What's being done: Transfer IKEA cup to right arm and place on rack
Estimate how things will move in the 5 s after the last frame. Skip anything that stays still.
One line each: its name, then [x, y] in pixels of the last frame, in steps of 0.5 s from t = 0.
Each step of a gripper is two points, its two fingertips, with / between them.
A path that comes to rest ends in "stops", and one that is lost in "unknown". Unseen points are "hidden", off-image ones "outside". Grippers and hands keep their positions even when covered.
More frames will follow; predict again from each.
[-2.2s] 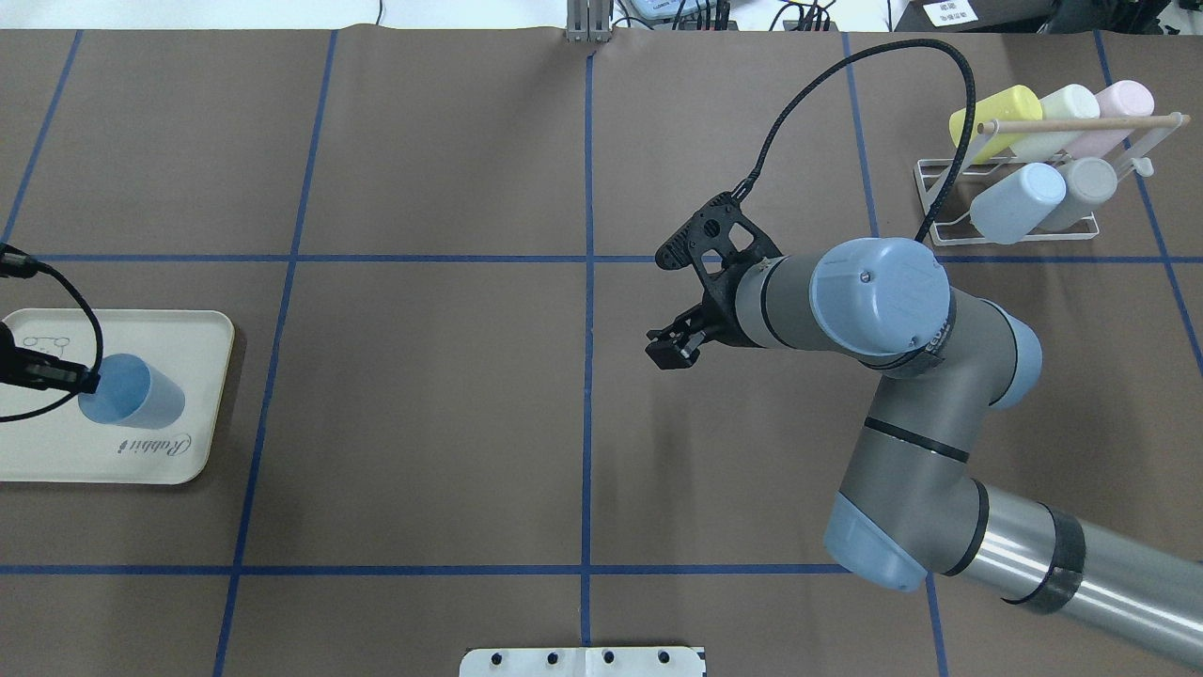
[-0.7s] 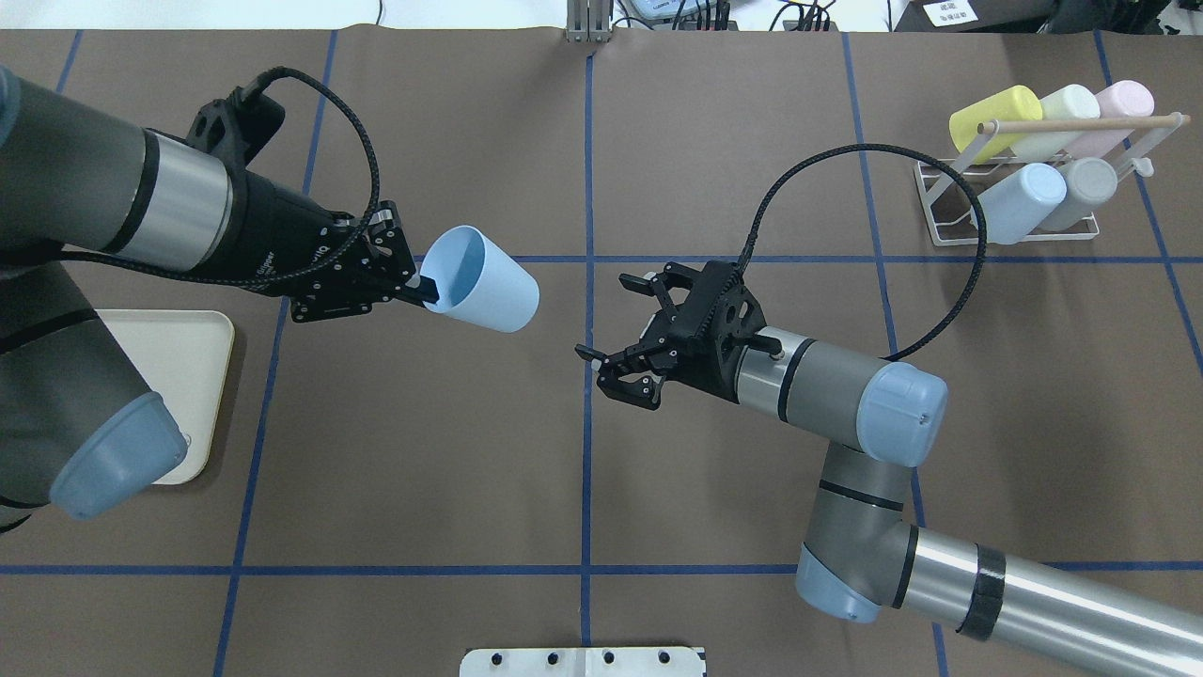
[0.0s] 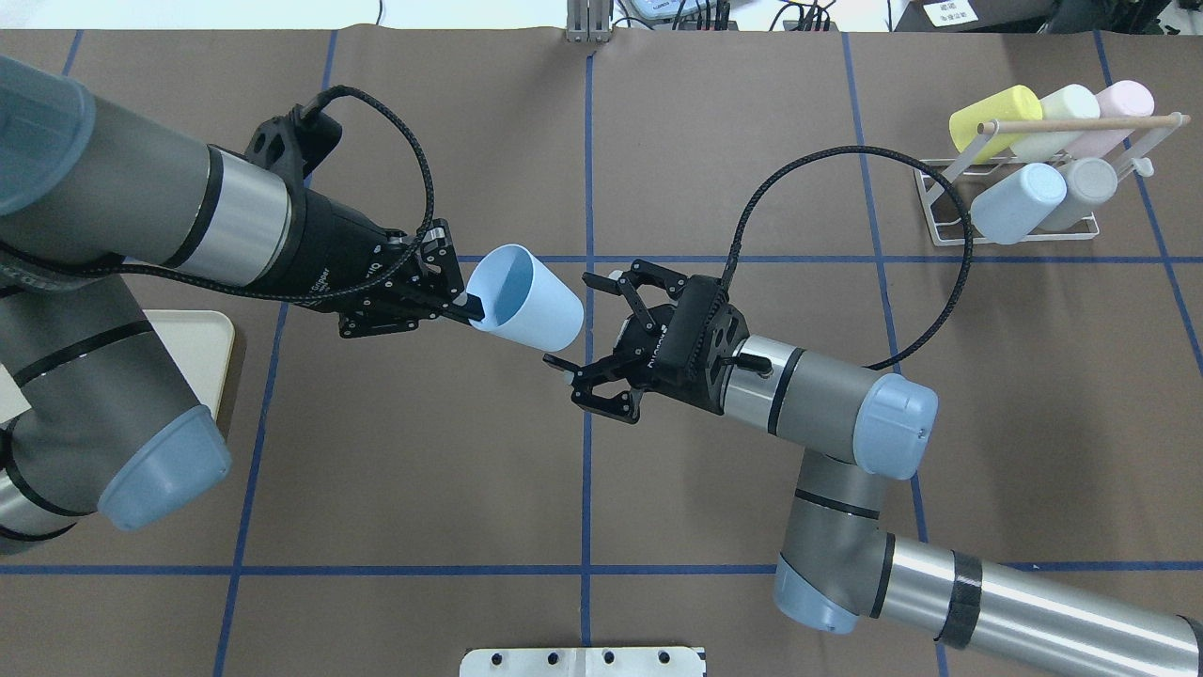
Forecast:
light blue cup: [524, 299] [534, 303] [539, 303] [547, 297] [550, 299] [555, 299] [647, 274] [797, 242] [942, 214] [1071, 199] [1143, 185]
robot's left gripper: [477, 311]/[479, 309] [488, 315]/[489, 314] [491, 314]/[493, 313] [501, 309]/[503, 308] [502, 308]/[505, 306] [465, 317]/[521, 277] [400, 306]/[467, 268] [309, 288]/[383, 271] [208, 269]/[286, 277] [196, 267]/[274, 278] [199, 269]/[277, 280]
robot's right gripper: [547, 357]/[582, 283] [541, 362]/[575, 285] [539, 362]/[573, 284] [531, 359]/[566, 281] [531, 346]/[559, 282] [541, 340]/[566, 283] [599, 316]/[625, 263] [748, 280]/[779, 224] [936, 262]/[960, 197] [1141, 236]/[1144, 168] outside

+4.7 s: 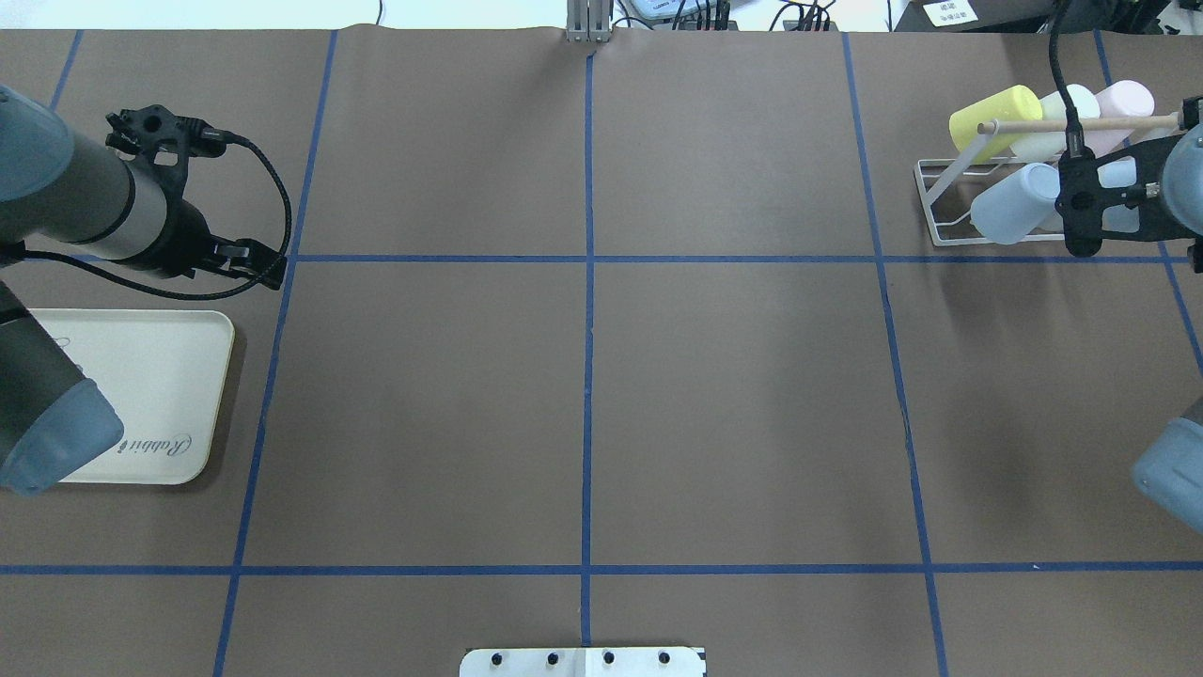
light blue cup: [1133, 192] [1151, 179] [1169, 166] [1161, 154] [1156, 145] [1146, 140] [1143, 143] [1146, 160] stops
robot's left gripper: [197, 268]/[275, 279] [200, 270]/[279, 280] [203, 271]/[282, 280] [204, 272]/[282, 280] [204, 272]/[283, 279] [204, 272]/[283, 278] [205, 271]/[285, 277] [206, 271]/[285, 277] [205, 271]/[284, 277] [202, 269]/[282, 276] [169, 255]/[250, 269]
robot's right gripper: [1196, 222]/[1190, 156] outside outside outside/[1196, 112] outside/[1186, 98] outside/[1168, 95] outside/[1166, 94] outside/[1163, 91] [1201, 137]/[1159, 86] [1200, 149]/[1168, 83] [1196, 214]/[1195, 136]

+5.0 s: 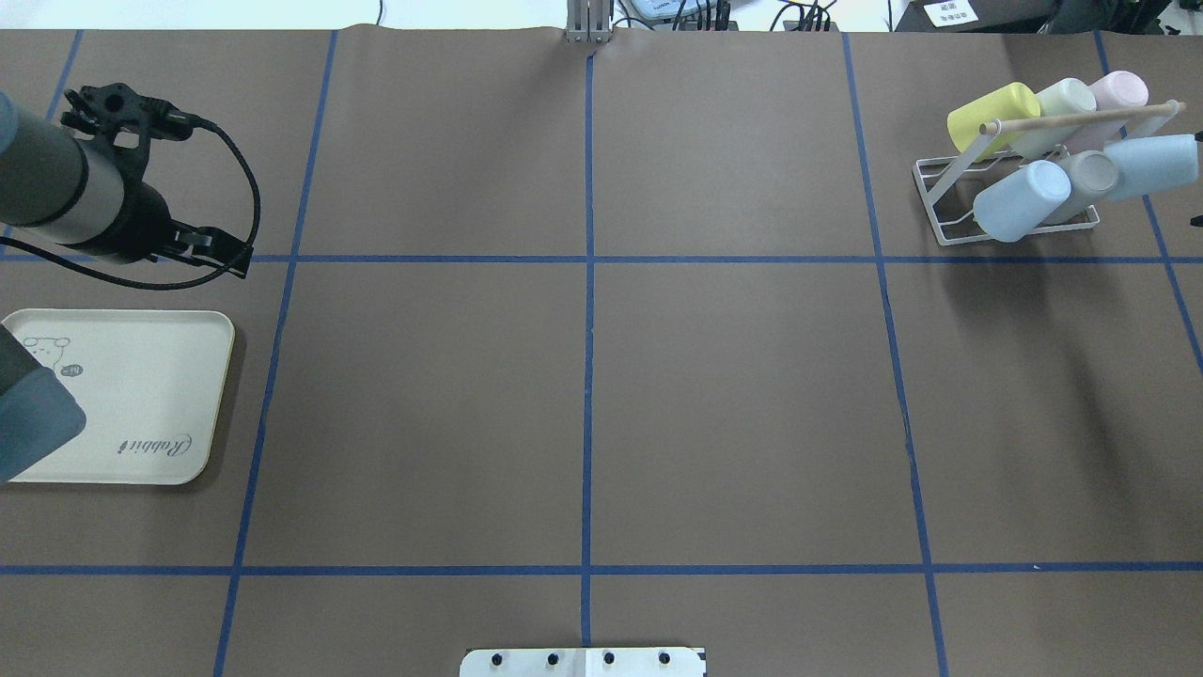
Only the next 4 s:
robot's left gripper: [164, 253]/[245, 268] [9, 198]/[96, 231] outside outside outside outside outside outside outside
robot's right gripper: [1195, 217]/[1196, 140] [1192, 266]/outside outside outside outside outside stops

